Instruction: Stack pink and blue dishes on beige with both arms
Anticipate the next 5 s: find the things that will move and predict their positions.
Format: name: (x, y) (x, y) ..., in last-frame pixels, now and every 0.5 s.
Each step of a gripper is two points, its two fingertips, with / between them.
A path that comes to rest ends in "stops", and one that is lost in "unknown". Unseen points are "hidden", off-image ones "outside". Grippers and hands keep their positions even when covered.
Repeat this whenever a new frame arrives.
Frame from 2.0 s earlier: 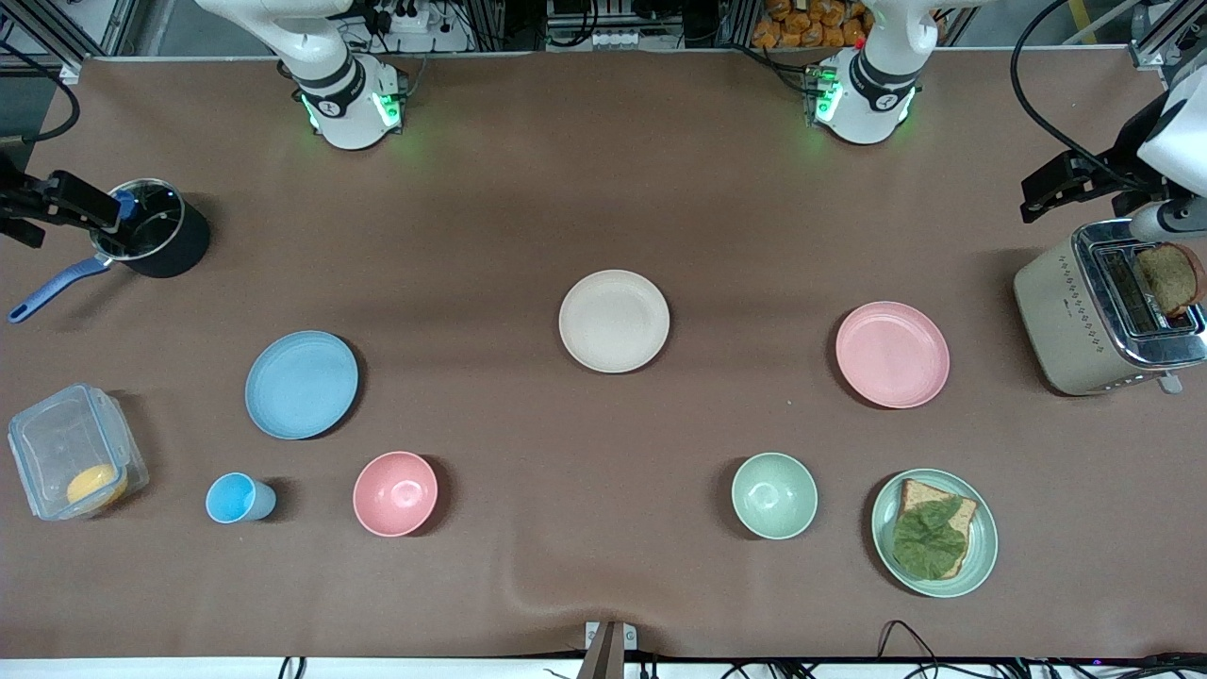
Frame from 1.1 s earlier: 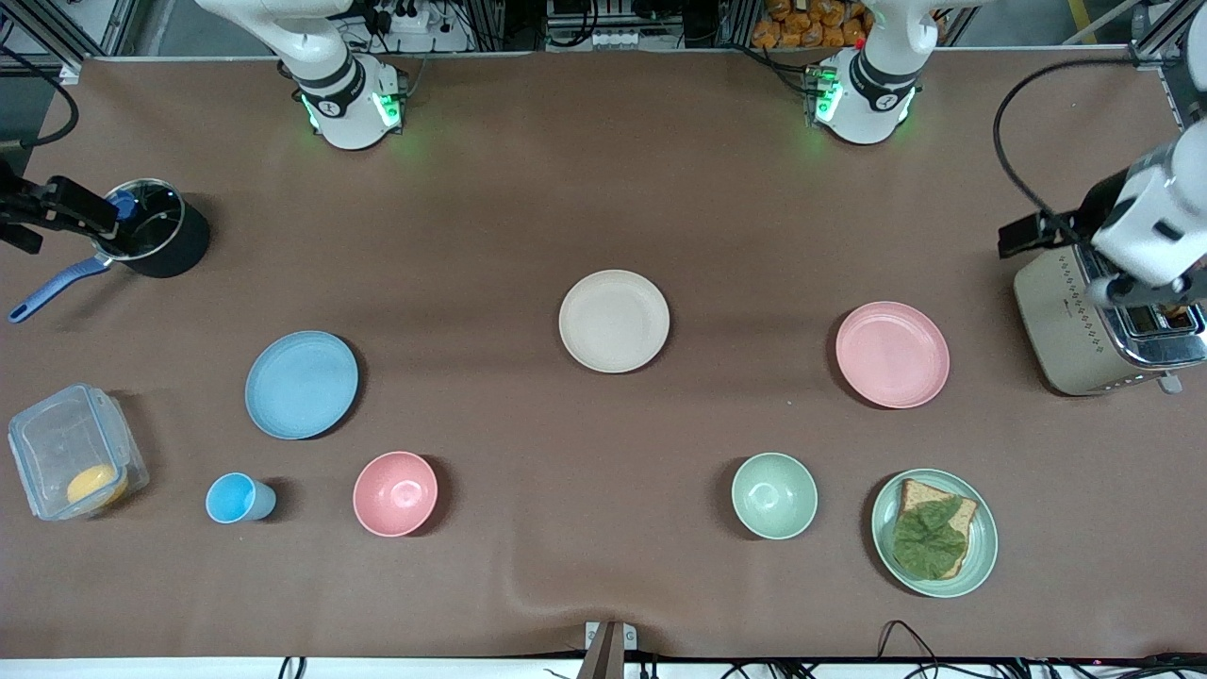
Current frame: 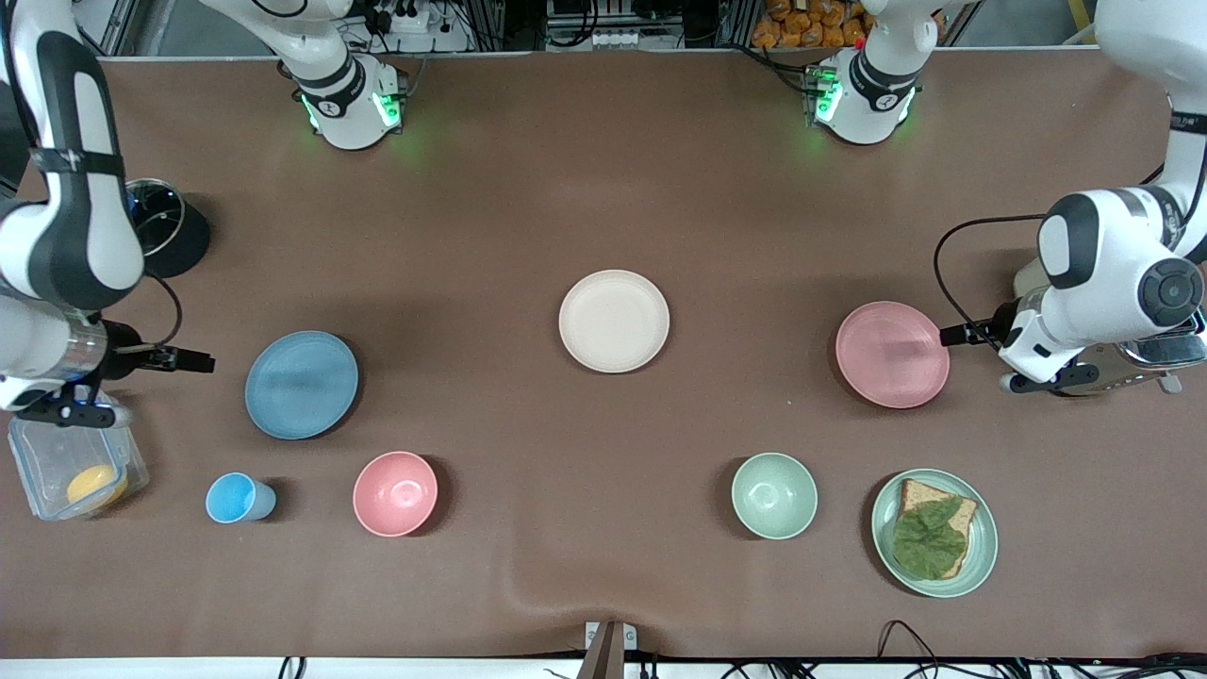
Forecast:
pink plate: (892, 355) (892, 355) (892, 355) (891, 355) (885, 354) (861, 352) (760, 333) (666, 305) (625, 305) (615, 312) (613, 317)
blue plate: (302, 385) (302, 385) (302, 385) (302, 385) (302, 385) (304, 387) (302, 390) (305, 378) (337, 356) (383, 332) (435, 314)
robot's left gripper: (943, 341)/(994, 333) (921, 350)/(967, 343) (919, 351)/(959, 345) (920, 352)/(952, 347) (932, 351)/(938, 350) (917, 346)/(919, 346) (815, 325)/(817, 325) (719, 299)/(721, 299) (674, 299)/(677, 299) (662, 305)/(665, 305) (660, 311)/(663, 311)
robot's right gripper: (156, 359)/(210, 365) (207, 369)/(255, 376) (239, 377)/(283, 384) (236, 379)/(280, 385) (252, 381)/(270, 384) (256, 380)/(260, 380) (246, 384)/(250, 384) (247, 372)/(249, 372) (284, 349)/(286, 349) (338, 332)/(340, 331) (381, 310)/(383, 310)

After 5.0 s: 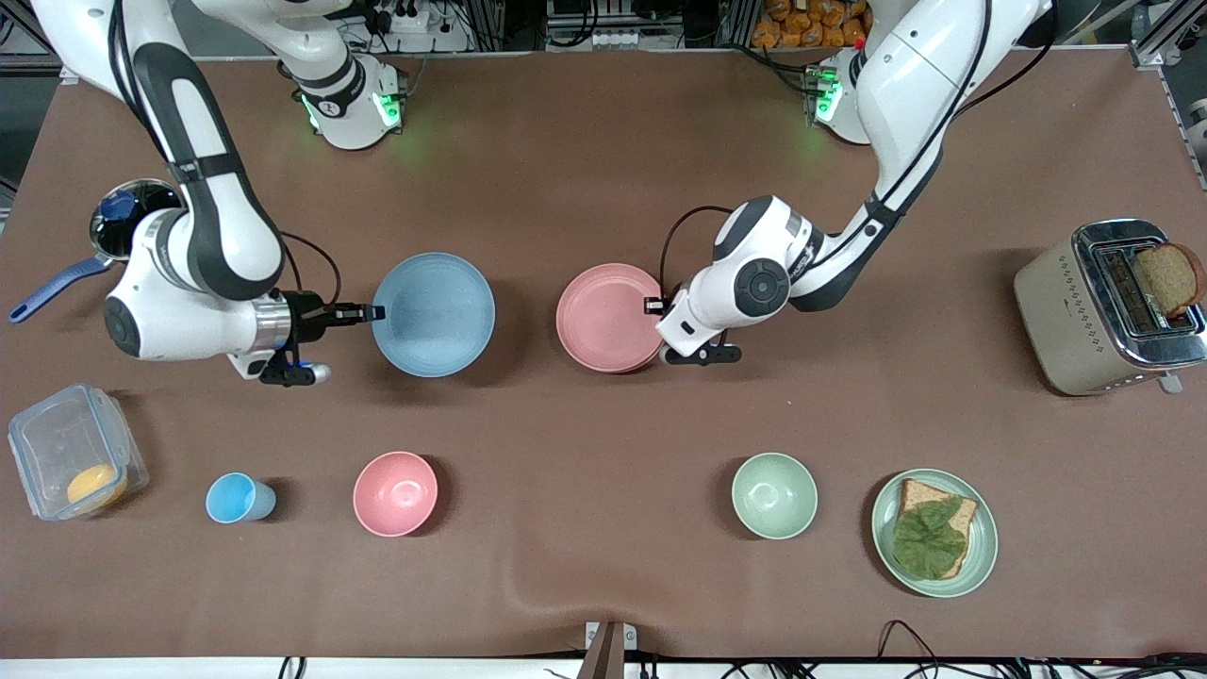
blue plate: (432, 315) (468, 305) (549, 300) (596, 300) (613, 305) (614, 314) stops
robot's left gripper: (661, 310)/(663, 310) (648, 326)/(682, 325) (772, 335)/(830, 325) (884, 275)/(958, 266) (1005, 260)/(1088, 254) (1017, 240)/(1100, 234) (1023, 226)/(1104, 214) (1021, 217)/(1101, 201) (1021, 214)/(1101, 198) stops
robot's right gripper: (380, 312)/(382, 312) (414, 299)/(416, 299) (502, 288)/(504, 288) (554, 279)/(556, 279) (569, 289)/(572, 290) (563, 298)/(582, 303) (491, 308)/(533, 321) (323, 328)/(368, 332) (186, 329)/(242, 327) (122, 317)/(186, 313) (97, 270)/(171, 263)

